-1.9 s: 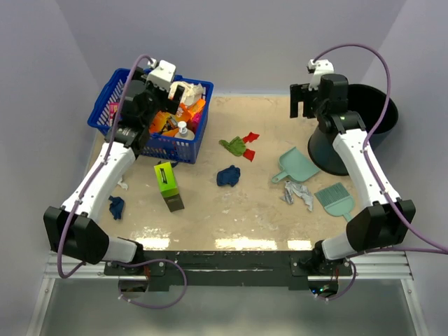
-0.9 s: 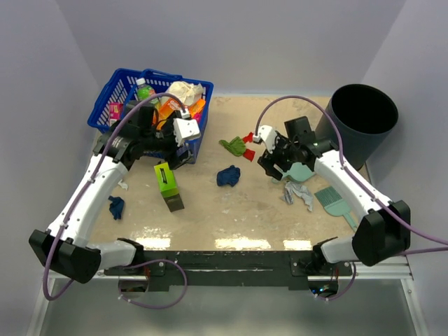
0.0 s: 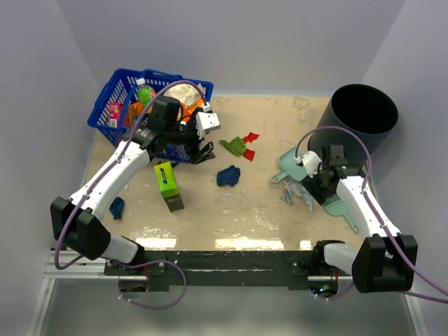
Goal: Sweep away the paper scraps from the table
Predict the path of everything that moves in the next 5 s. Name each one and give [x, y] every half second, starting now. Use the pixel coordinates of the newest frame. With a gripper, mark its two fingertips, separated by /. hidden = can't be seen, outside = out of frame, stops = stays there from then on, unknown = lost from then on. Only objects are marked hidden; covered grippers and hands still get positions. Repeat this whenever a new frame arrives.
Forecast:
robot's left gripper: [209, 134]/[215, 156] [217, 134]/[224, 156] [220, 130]/[226, 153] [220, 130]/[226, 153] [221, 130]/[227, 154] [222, 132]/[228, 155] [200, 94]/[223, 107] [136, 37]/[153, 21] [134, 15]/outside [164, 31]/[170, 18] [176, 110]/[195, 117]
robot's right gripper: [318, 199]/[331, 188] [342, 222]/[355, 213] [344, 228]/[354, 220] [343, 231]/[352, 224] [345, 232]/[348, 228] [344, 235]/[347, 229] [341, 230]/[352, 213] [339, 234]/[355, 217] [340, 232]/[357, 216] [338, 232]/[354, 216] [332, 234]/[348, 219]

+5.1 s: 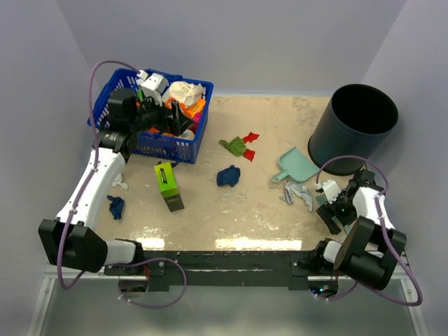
teal hand brush: [337, 211] [337, 211] [335, 216] [332, 216] [318, 204] [317, 202] [318, 201] [316, 190] [289, 174] [262, 154] [261, 126]
grey paper scrap: [298, 195] [298, 195] [298, 195] [297, 194] [286, 190] [284, 189] stops
robot's left gripper: [174, 112]/[193, 121] [175, 108]/[195, 122] [177, 101]/[196, 114] [179, 99]/[198, 111] [182, 98]/[200, 111] [183, 99]/[201, 111] [185, 99]/[203, 113] [190, 103]/[205, 120] [229, 134]/[227, 161] [238, 134]/[232, 161] [236, 135]/[231, 157]
robot's right gripper: [331, 232]/[347, 218] [340, 224]/[351, 216] [343, 233]/[352, 224] [343, 234]/[348, 226] [328, 215]/[335, 206] [329, 219]/[336, 210] [333, 215]/[336, 211] [336, 202]/[339, 198] [307, 182]/[309, 178] [283, 175]/[284, 170] [278, 132]/[281, 128]

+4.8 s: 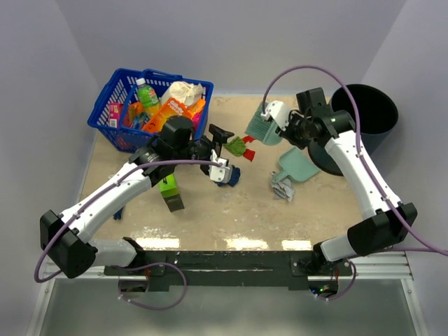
teal hand brush: [270, 127] [244, 123] [237, 135] [233, 106] [228, 133] [227, 137] [227, 138] [240, 131] [276, 110] [306, 93] [314, 80]
robot's left gripper: [234, 135]/[229, 161] [242, 130]/[237, 148] [240, 131]/[239, 133] [233, 104]/[233, 107] [226, 132]/[226, 134] [228, 137]/[228, 138] [229, 136]/[229, 138] [230, 136]/[230, 138] [223, 120]/[229, 131] [251, 153]/[258, 171] [266, 158]/[275, 174]
robot's right gripper: [291, 142]/[294, 138] [262, 143]/[264, 139] [253, 152]/[255, 148] [250, 125]/[261, 99] [247, 117]/[252, 99] [247, 127]/[248, 118] [246, 129]/[247, 124] [243, 129]/[243, 127] [265, 116]/[266, 115] [313, 90]/[314, 89] [325, 75]/[327, 74]

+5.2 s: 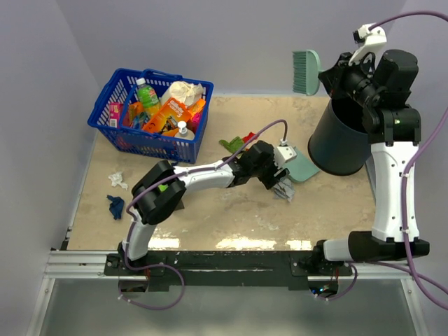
teal hand brush: [314, 73] [310, 73] [307, 74] [308, 74] [311, 68] [303, 72] [272, 98] [239, 127] [245, 144] [231, 158] [243, 164]
teal dustpan: [296, 165] [296, 165] [296, 165] [297, 164] [294, 156] [269, 161] [239, 190] [219, 218] [206, 223] [201, 223] [201, 218]
red paper scrap: [251, 137] [251, 137] [251, 137] [251, 137] [251, 137] hidden [251, 137] [254, 139] [272, 149] stops
dark blue paper scrap: hidden hidden hidden hidden [228, 176] [228, 176] [228, 176] [228, 176] [228, 176] [233, 176] [248, 173]
robot's left gripper: [270, 165]/[280, 180] [274, 168]/[283, 183] [275, 172]/[281, 182] [276, 175]/[279, 181] [273, 165]/[277, 170] [237, 153]/[240, 159] [210, 194]/[209, 202] [191, 212]/[191, 220] [180, 214]/[179, 222] [177, 216]/[176, 224] [176, 211]/[175, 218]
robot's right gripper: [322, 74]/[323, 74] [319, 73]/[320, 73] [316, 75]/[317, 74] [315, 75]/[317, 75] [320, 70]/[322, 70] [314, 65]/[316, 65] [275, 107]/[275, 106] [242, 130]/[242, 128] [260, 135]/[260, 134] [229, 157]/[230, 157] [265, 165]/[266, 165]

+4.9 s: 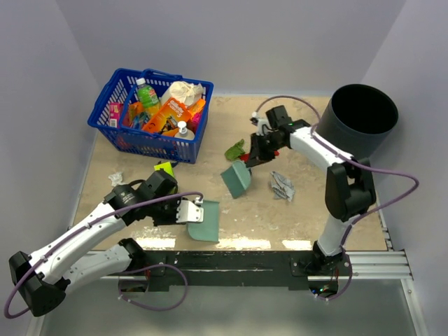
teal hand brush: [240, 176] [253, 131] [246, 136] [273, 154] [282, 125] [288, 138] [287, 141] [286, 141] [286, 142] [275, 146] [255, 149]
teal dustpan: [199, 220] [206, 214] [211, 205] [211, 196] [213, 186] [223, 175] [223, 178] [226, 175] [224, 176] [235, 174] [242, 172]
green paper scrap: [235, 150] [235, 150] [235, 152] [245, 161] [246, 162] [246, 162] [246, 162] [246, 162] [246, 162] [248, 162] [239, 165]
red paper scrap: [246, 158] [251, 153] [253, 153] [255, 153] [255, 153] [255, 153] [255, 153] [255, 153] [255, 153] [255, 153] hidden
dark blue paper scrap: [242, 175] [265, 165] [265, 165] hidden [267, 165] [267, 165] [267, 165] [267, 165] [267, 165] [267, 166] [245, 174]
green and black box: [169, 187] [169, 187] hidden [169, 187] [169, 187] [175, 186] [175, 186] [182, 184] [186, 186] stops
robot's left gripper: [175, 213]/[175, 220] [181, 208]/[180, 215] [184, 200]/[184, 208] [184, 192]/[185, 200] [189, 185]/[191, 192] [201, 173]/[203, 180] [201, 177]/[203, 183] [205, 166]/[207, 173] [203, 172]/[205, 179] [210, 173]/[212, 179] [215, 173]/[218, 179]
robot's right gripper: [248, 166]/[249, 165] [261, 127]/[261, 126] [244, 135]/[244, 133] [272, 154]/[272, 153] [282, 122]/[283, 121] [287, 133]/[288, 132] [285, 136]/[286, 135] [284, 136]/[285, 136] [283, 138]/[285, 137] [272, 142]/[273, 141] [254, 147]/[255, 147]

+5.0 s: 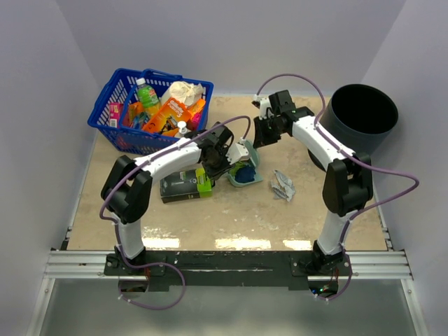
teal hand brush: [255, 149] [263, 156] [273, 141] [293, 108] [331, 69] [361, 83] [352, 103] [339, 109] [323, 113] [325, 104] [356, 81]
teal dustpan: [242, 172] [242, 171] [246, 167] [253, 159] [274, 121] [278, 119] [276, 122] [276, 122] [278, 120] [280, 110] [292, 90]
green paper scrap: [239, 165] [238, 164] [242, 155] [249, 146] [267, 110] [270, 108] [268, 112] [268, 113] [269, 109] [271, 100] [283, 81]
red paper scrap: hidden [251, 160] [258, 155] [267, 147] [290, 108] [295, 106] [293, 110] [292, 111] [294, 107] [295, 97] [309, 78]
red paper scrap: hidden [247, 160] [253, 153] [260, 143] [280, 105] [285, 104] [282, 108] [282, 109] [283, 104] [285, 95] [298, 75]
dark blue paper scrap: [245, 174] [244, 173] [247, 168] [254, 160] [274, 125] [278, 122] [275, 126] [275, 127] [276, 123] [279, 115] [290, 96]
dark round bin: [353, 129] [353, 129] [353, 129] [353, 129] [353, 129] [353, 129] [350, 131] [344, 133] [330, 134] [323, 131] [323, 131]
robot's left gripper: [215, 173]/[218, 179] [216, 171]/[218, 177] [218, 168]/[220, 173] [221, 163]/[224, 169] [241, 128]/[244, 135] [245, 127]/[248, 133] [243, 132]/[246, 138] [243, 132]/[246, 138] [244, 129]/[247, 135] [245, 124]/[248, 130] [258, 105]/[261, 111]
robot's right gripper: [254, 147]/[255, 147] [267, 149]/[268, 149] [276, 138]/[277, 137] [296, 104]/[297, 104] [333, 66]/[335, 66] [368, 84]/[370, 84] [348, 107]/[350, 107] [336, 111]/[337, 111] [320, 115]/[321, 115] [322, 100]/[324, 100] [359, 79]/[361, 79]

